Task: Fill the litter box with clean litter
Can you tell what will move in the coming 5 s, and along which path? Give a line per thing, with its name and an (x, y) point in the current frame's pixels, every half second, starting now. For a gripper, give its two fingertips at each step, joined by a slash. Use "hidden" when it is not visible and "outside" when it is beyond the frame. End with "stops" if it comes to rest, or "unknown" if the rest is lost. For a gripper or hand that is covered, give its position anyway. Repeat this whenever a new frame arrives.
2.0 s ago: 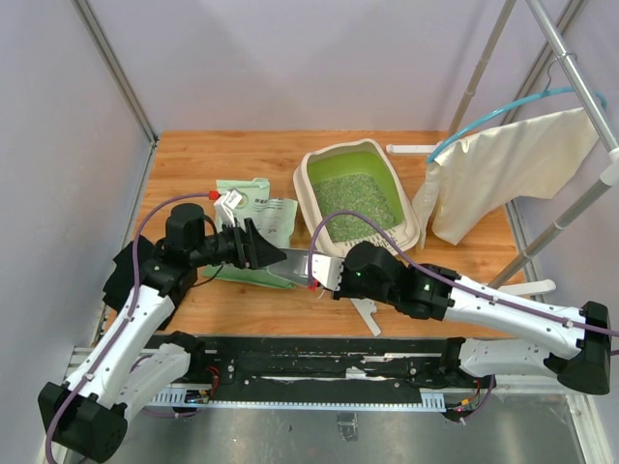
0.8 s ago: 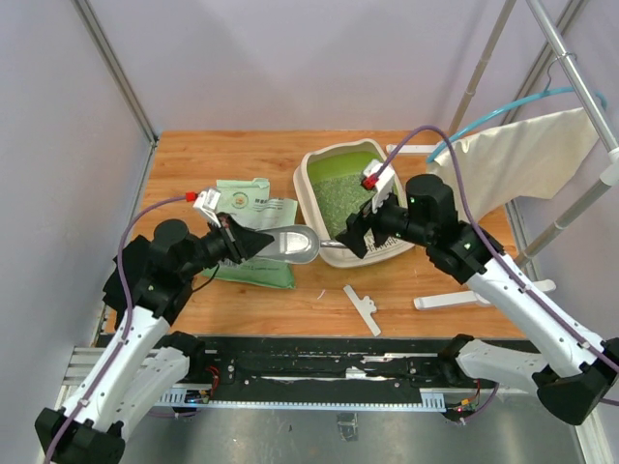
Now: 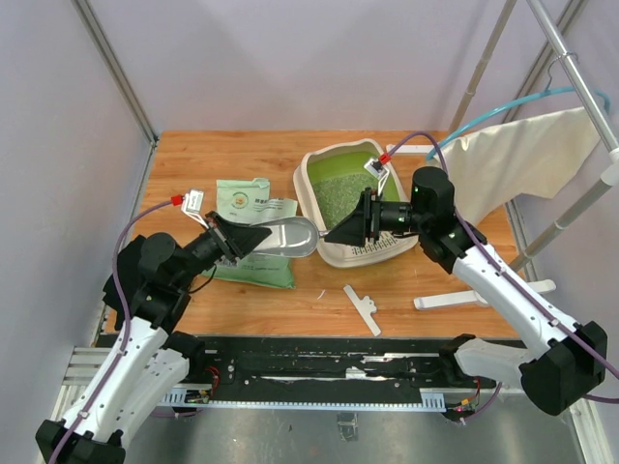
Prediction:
metal scoop: (290, 237) (290, 237) (291, 244) (291, 249) (290, 249) (286, 244) (285, 243) (284, 239) (283, 238) (283, 236) (286, 229)
robot's left gripper: (270, 228)/(270, 228) (270, 227)/(270, 227) (268, 231)/(268, 231) (270, 235)/(270, 235) (270, 237)/(270, 237) (263, 230)/(263, 230) (263, 229)/(263, 229) (260, 226)/(260, 226) (262, 225)/(262, 225) (260, 223)/(260, 223) (249, 216)/(264, 220)
robot's right gripper: (325, 238)/(329, 233) (325, 240)/(328, 234) (331, 249)/(336, 234) (329, 248)/(334, 239) (329, 247)/(331, 240) (331, 248)/(334, 241) (323, 244)/(325, 239) (320, 247)/(322, 243) (319, 245)/(320, 241) (317, 241)/(318, 239) (319, 237)/(320, 235)

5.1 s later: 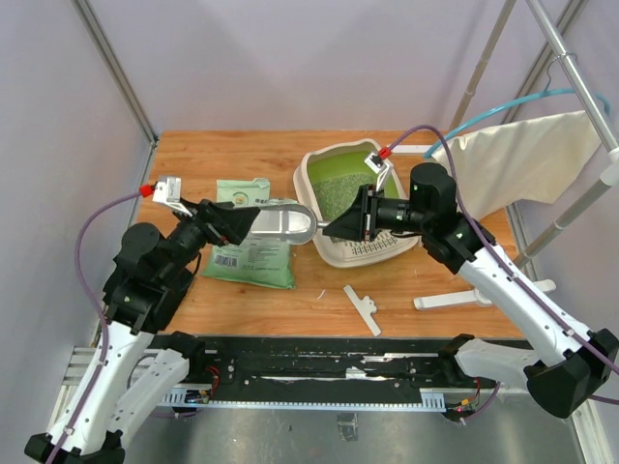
metal scoop: (289, 224) (320, 229) (324, 234) (326, 235) (329, 236) (332, 213) (327, 211) (313, 212) (295, 214) (290, 220) (290, 231)
green litter bag: (251, 237) (251, 237) (251, 237) (251, 237) (251, 236) (262, 241) (261, 246) (261, 249) (261, 250) (266, 247) (271, 249)
robot's left gripper: (233, 204)/(258, 206) (211, 193)/(240, 184) (234, 162)/(256, 172) (247, 193)/(257, 202) (246, 198)/(246, 198) (253, 226)/(253, 226) (247, 235)/(247, 235) (250, 240)/(250, 240) (248, 239)/(249, 239) (249, 232)/(249, 232) (258, 225)/(259, 225)
robot's right gripper: (324, 231)/(326, 229) (345, 235)/(351, 234) (351, 240)/(356, 237) (354, 242)/(359, 239) (356, 242)/(361, 239) (360, 221)/(366, 218) (350, 219)/(356, 215) (342, 206)/(349, 202) (316, 214)/(322, 209) (303, 215)/(309, 210) (305, 245)/(310, 239)

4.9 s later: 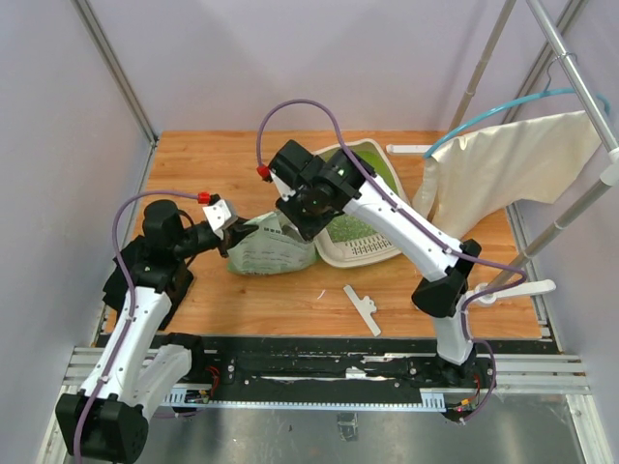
metal scoop: (289, 228) (293, 250) (286, 254) (287, 255) (293, 249) (295, 239) (297, 238) (298, 236) (295, 233) stops
green litter bag: (271, 246) (270, 268) (267, 274) (268, 273) (269, 269) (271, 264) (268, 263) (264, 263) (259, 262) (252, 256) (247, 259)
blue clothes hanger: (517, 108) (517, 108) (517, 108) (517, 108) (517, 108) (517, 109) (516, 112) (516, 115) (515, 121) stops
robot's left gripper: (257, 224)/(257, 224) (255, 250)/(255, 250) (252, 259)/(253, 259) (252, 256)/(253, 256) (251, 245)/(252, 245) (254, 242)/(254, 242) (257, 245)/(257, 246) (253, 240)/(253, 241) (247, 236)/(247, 237) (246, 230)/(246, 231) (244, 232)/(244, 233)
robot's right gripper: (306, 239)/(311, 233) (309, 249)/(315, 245) (296, 252)/(303, 249) (284, 259)/(291, 256) (292, 250)/(298, 249) (318, 235)/(323, 236) (329, 239)/(334, 242) (325, 231)/(330, 234) (322, 229)/(327, 231) (321, 226)/(326, 227) (319, 225)/(324, 226)

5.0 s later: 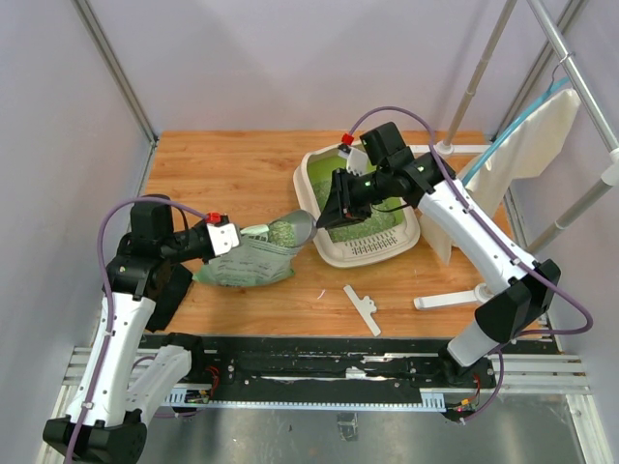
metal scoop: (293, 229) (292, 233) (290, 237) (289, 235) (296, 231) (304, 227) (319, 212) (335, 197) (353, 190) (368, 182) (363, 167)
green litter bag: (247, 259) (246, 262) (246, 265) (249, 265) (253, 265) (254, 264) (257, 261) stops
cream cloth: (503, 167) (504, 166) (506, 165) (509, 163) (509, 161) (510, 159) (510, 158) (509, 158) (507, 161) (502, 162) (486, 151)
blue clothes hanger: (516, 125) (513, 126) (511, 127) (511, 128) (512, 129) (516, 131) (523, 135) (528, 137) (525, 128) (520, 116) (508, 95)
robot's right gripper: (319, 225)/(324, 226) (308, 230)/(314, 230) (318, 235)/(322, 237) (324, 237)/(326, 240) (330, 234)/(332, 237) (339, 233)/(341, 237) (350, 226)/(352, 229) (366, 207)/(368, 212) (379, 198)/(381, 202) (382, 193)/(387, 196) (377, 172)/(382, 176)

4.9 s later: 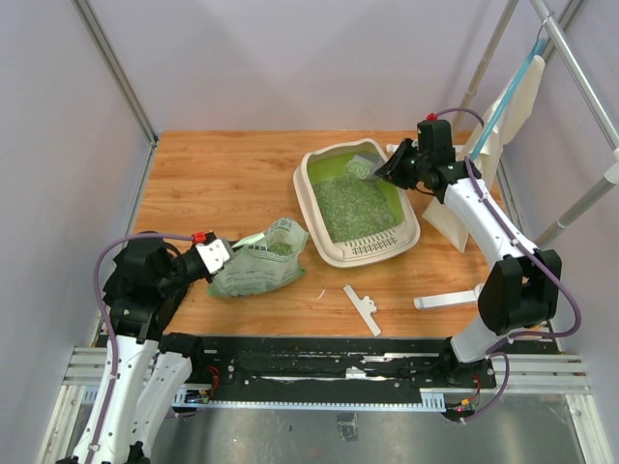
metal scoop: (365, 166) (349, 172) (364, 197) (387, 195) (373, 187) (352, 180) (324, 207) (303, 229) (291, 242) stops
cream cloth: (486, 152) (484, 144) (488, 145) (488, 153) (488, 130) (498, 127) (499, 126) (494, 130) (485, 139) stops
blue clothes hanger: (509, 96) (502, 94) (509, 96) (514, 97) (497, 87) (495, 75) (491, 77) (492, 84) (497, 90) stops
robot's right gripper: (378, 174)/(383, 177) (360, 175)/(366, 178) (375, 206)/(381, 208) (403, 212)/(410, 213) (371, 189)/(378, 187) (369, 188)/(376, 186) (346, 206)/(353, 203) (325, 227)/(331, 223) (302, 244)/(308, 240) (286, 253)/(292, 249) (299, 241)/(304, 241)

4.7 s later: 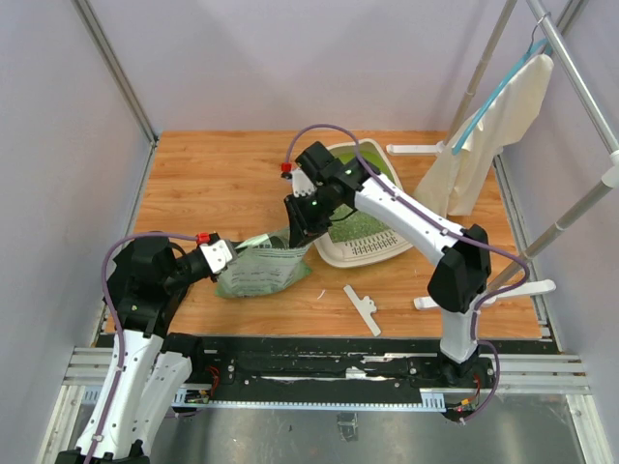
metal scoop: (290, 246) (291, 242) (292, 237) (289, 229) (294, 226) (301, 226) (304, 228) (302, 232) (300, 235) (299, 236) (293, 236)
green litter bag: (264, 266) (265, 265) (266, 265) (261, 263) (259, 262) (259, 261) (258, 261) (258, 262) (256, 263) (253, 264) (250, 265)
cream cloth: (482, 140) (485, 135) (489, 131) (491, 130) (491, 130) (492, 130) (492, 130) (492, 130) stops
robot's right gripper: (291, 248)/(297, 247) (308, 235)/(312, 236) (318, 232)/(322, 234) (316, 224)/(320, 226) (322, 222)/(326, 224) (332, 222)/(336, 223) (338, 225)/(342, 226) (333, 228)/(337, 230) (334, 231)/(337, 234) (331, 233)/(334, 237) (329, 234)/(331, 238)

